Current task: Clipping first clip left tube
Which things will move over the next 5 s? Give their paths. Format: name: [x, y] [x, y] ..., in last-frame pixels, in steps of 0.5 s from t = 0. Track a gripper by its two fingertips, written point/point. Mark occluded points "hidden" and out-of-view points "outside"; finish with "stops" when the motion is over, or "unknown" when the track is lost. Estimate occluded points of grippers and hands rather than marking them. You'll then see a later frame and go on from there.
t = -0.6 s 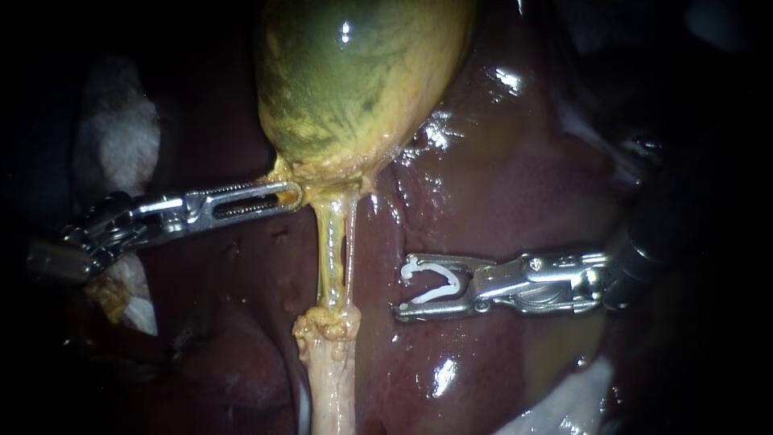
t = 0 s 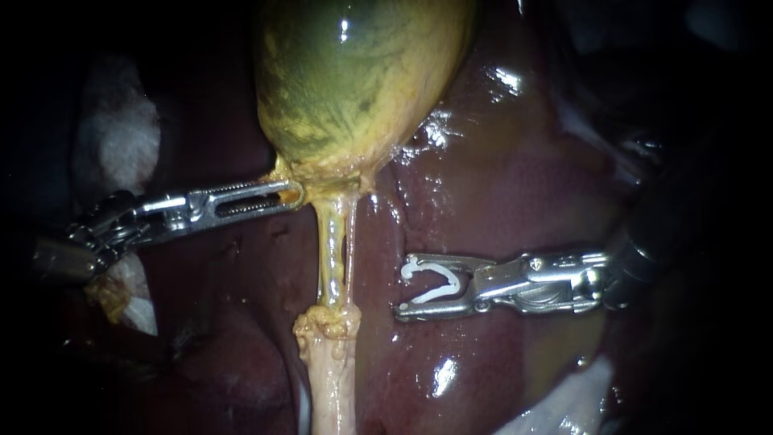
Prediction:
white surgical clip: [432, 279] [420, 276] [408, 273] [389, 268] [365, 265] [353, 266] [347, 267] [341, 268] [334, 274] [326, 279] [319, 284]
yellow cystic duct tube: [331, 253] [322, 252] [313, 251] [308, 251] [310, 252] [311, 254] [313, 255] [314, 256] stops
left gripper: [301, 185]/[304, 196] [288, 180]/[291, 191] [275, 175]/[278, 186] [269, 173]/[272, 183] [273, 174]/[275, 185] [275, 177]/[277, 188] [277, 181]/[280, 191] [279, 182]/[281, 193] stops
right gripper: [407, 257]/[394, 313] [395, 253]/[381, 309] [384, 248]/[369, 305] [365, 243]/[349, 298] [342, 240]/[323, 292] [331, 242]/[311, 293] [326, 245]/[305, 296] [323, 247]/[298, 293] [318, 255]/[291, 295] [307, 263]/[284, 297] [298, 270]/[279, 299]

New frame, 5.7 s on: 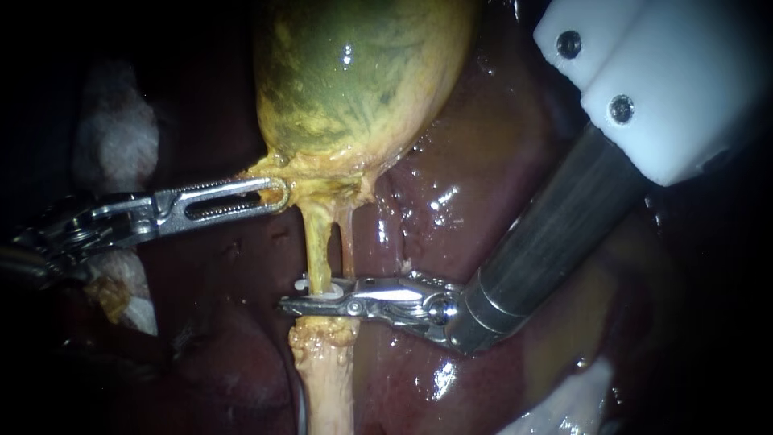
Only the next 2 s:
right gripper: [297, 280]/[279, 304] [298, 279]/[280, 304] [297, 278]/[285, 297] [295, 277]/[289, 289] [297, 271]/[292, 282]

